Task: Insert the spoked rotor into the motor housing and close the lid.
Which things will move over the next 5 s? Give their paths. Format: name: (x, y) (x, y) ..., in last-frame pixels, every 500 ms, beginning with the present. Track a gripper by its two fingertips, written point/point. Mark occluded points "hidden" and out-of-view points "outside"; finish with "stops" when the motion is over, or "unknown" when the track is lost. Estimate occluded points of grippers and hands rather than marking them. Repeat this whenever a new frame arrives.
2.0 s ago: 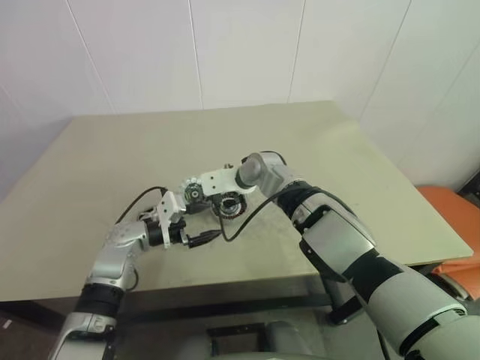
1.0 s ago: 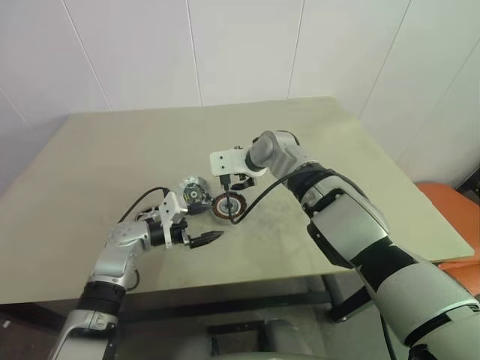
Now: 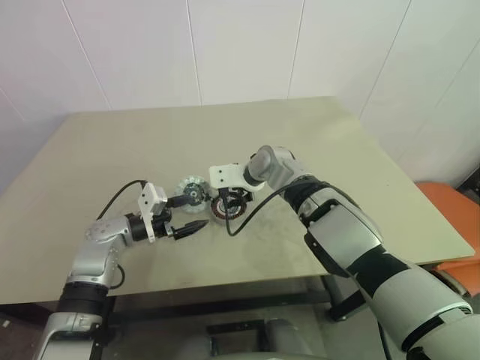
left gripper: (194, 199)/(209, 221) (197, 199)/(210, 222) (199, 200)/(210, 223) (201, 200)/(211, 224) (203, 201)/(212, 225) (202, 202)/(213, 226) (201, 203)/(212, 227) (201, 203)/(212, 227) (202, 204)/(213, 227) (202, 205)/(214, 229) (197, 187)/(215, 209)

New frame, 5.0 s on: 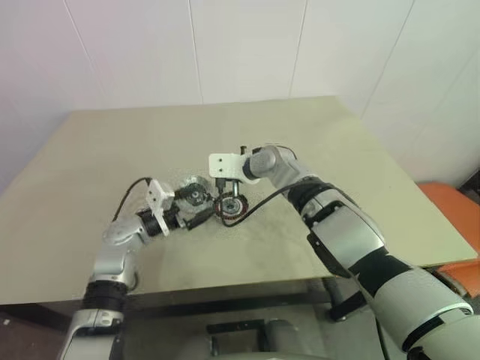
right gripper: (229, 196)/(232, 199) (229, 178)/(230, 180) (229, 191)/(229, 193) (229, 199)/(230, 201) (229, 201)/(231, 204) (231, 198)/(232, 201) (231, 194)/(232, 197) (231, 195)/(232, 198) (232, 198)/(234, 201) stops

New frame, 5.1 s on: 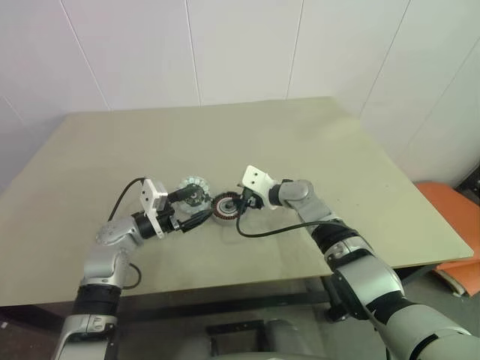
left gripper: (197, 188)/(213, 211) (198, 189)/(214, 212) (199, 191)/(215, 212) (199, 191)/(215, 213) (199, 193)/(214, 215) (199, 194)/(214, 216) (200, 196)/(214, 217) stops

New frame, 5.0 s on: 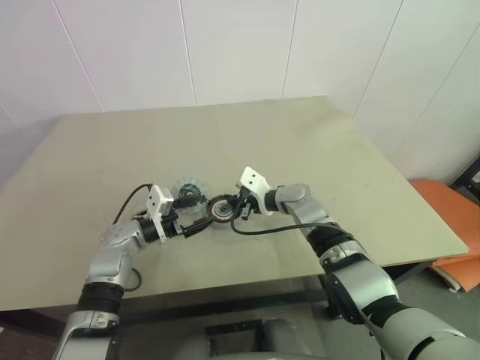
right gripper: (227, 200)/(228, 202) (228, 200)/(229, 203) (232, 202)/(232, 205) (232, 205)/(233, 207) (230, 206)/(231, 208) (228, 205)/(229, 208) (224, 205)/(225, 209) (220, 202)/(221, 205) (215, 198)/(216, 201) (223, 206)/(223, 209) (224, 205)/(225, 208)

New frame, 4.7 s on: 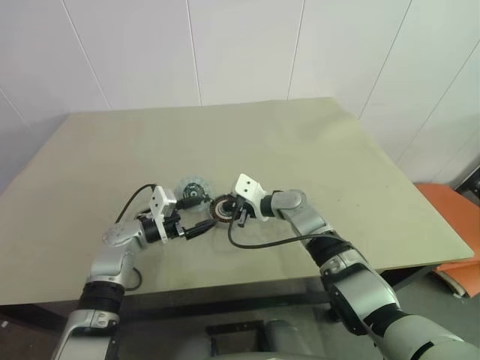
spoked rotor: (153, 218) (153, 218) (153, 218) (153, 218) (153, 218) (153, 218) (157, 217) (166, 215) (192, 206) (224, 197) (237, 195)
motor housing with copper coils: (227, 211) (229, 211) (229, 211) (229, 211) (228, 211) (227, 211) (230, 210) (234, 210) (238, 211) stops
round lid with circuit board: (193, 194) (195, 194) (195, 194) (195, 194) (195, 194) (195, 194) (197, 194) (202, 193) (205, 193) stops
left gripper: (205, 199)/(217, 220) (205, 199)/(217, 220) (205, 199)/(217, 220) (205, 199)/(217, 219) (194, 206)/(203, 218) (175, 220)/(179, 221) (157, 215)/(162, 219) (163, 207)/(165, 212) (189, 197)/(191, 202) (221, 189)/(222, 193) (235, 187)/(235, 192)
right gripper: (223, 206)/(223, 209) (225, 205)/(226, 208) (223, 201)/(224, 204) (222, 197)/(222, 200) (219, 188)/(219, 190) (222, 184)/(223, 186) (225, 183)/(226, 186) (232, 182)/(233, 185) (248, 182)/(249, 184) (257, 182)/(258, 184) (261, 181)/(261, 183)

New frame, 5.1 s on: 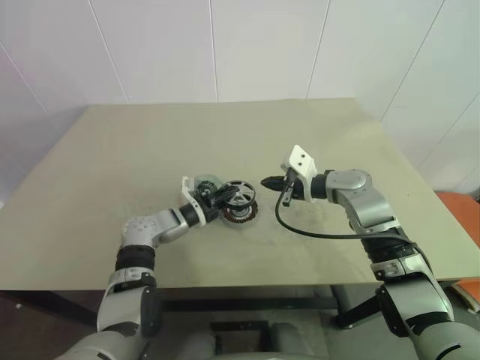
spoked rotor: (238, 195) (238, 199) (238, 203) (237, 205) (233, 205) (235, 210) (237, 212) (237, 212) (235, 212) (233, 211) (231, 211)
round lid with circuit board: (207, 192) (208, 191) (209, 190) (212, 189) (211, 188) (215, 185) (217, 183) (217, 183) (216, 183) (215, 183) (211, 183)
left gripper: (236, 187)/(236, 192) (239, 186)/(239, 190) (241, 184)/(243, 188) (243, 184)/(245, 187) (238, 195)/(239, 200) (228, 195)/(234, 204) (218, 192)/(229, 209) (249, 189)/(253, 196) (236, 171)/(234, 177) (186, 154)/(188, 157) (195, 207)/(197, 210)
right gripper: (261, 181)/(262, 183) (261, 181)/(262, 184) (262, 182)/(262, 184) (261, 182)/(262, 184) (261, 182)/(262, 184) (260, 183)/(261, 185) (260, 184)/(261, 186) (262, 183)/(262, 185) (260, 176)/(261, 178) (243, 184)/(244, 186) (236, 200)/(239, 202)

